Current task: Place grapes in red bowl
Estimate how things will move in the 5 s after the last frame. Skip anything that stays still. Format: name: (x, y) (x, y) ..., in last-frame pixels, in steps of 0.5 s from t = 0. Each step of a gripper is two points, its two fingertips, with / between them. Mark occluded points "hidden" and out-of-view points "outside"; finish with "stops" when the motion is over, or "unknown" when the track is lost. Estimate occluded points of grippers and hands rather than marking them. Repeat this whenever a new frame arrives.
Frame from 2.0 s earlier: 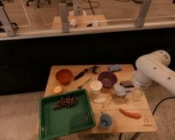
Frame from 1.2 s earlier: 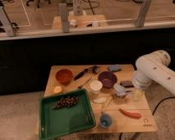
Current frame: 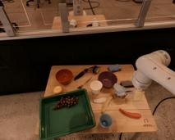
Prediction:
bunch of grapes: (67, 102) (67, 102) (67, 102) (67, 102) (67, 102) (67, 102) (67, 102) (67, 102) (70, 100) (71, 98) (71, 98)
green plastic tray: (66, 114) (66, 114) (66, 114) (66, 114) (66, 114) (66, 114) (66, 114) (67, 113) (71, 110) (72, 109) (72, 109)
robot's right gripper: (135, 101)/(130, 81) (135, 101)/(130, 81) (135, 101)/(130, 81) (127, 104)/(120, 84) (107, 109)/(99, 89) (86, 111)/(78, 91) (75, 110)/(68, 93) (81, 106)/(73, 90) (84, 92)/(77, 79) (85, 89)/(78, 76) (85, 89)/(78, 76)

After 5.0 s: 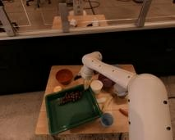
bunch of grapes: (71, 98) (71, 98) (71, 98) (71, 98) (71, 98) (70, 99) (69, 99) (71, 96) (64, 86) (63, 80) (64, 75)
robot's right gripper: (85, 89)/(78, 76) (86, 94)/(78, 80) (84, 101)/(75, 86) (84, 104)/(75, 89) (83, 106)/(73, 92) (78, 103)/(73, 94) (76, 98)/(75, 97) (74, 93)/(73, 92) (67, 83)/(67, 82) (68, 70)/(67, 69) (68, 68)/(68, 67)

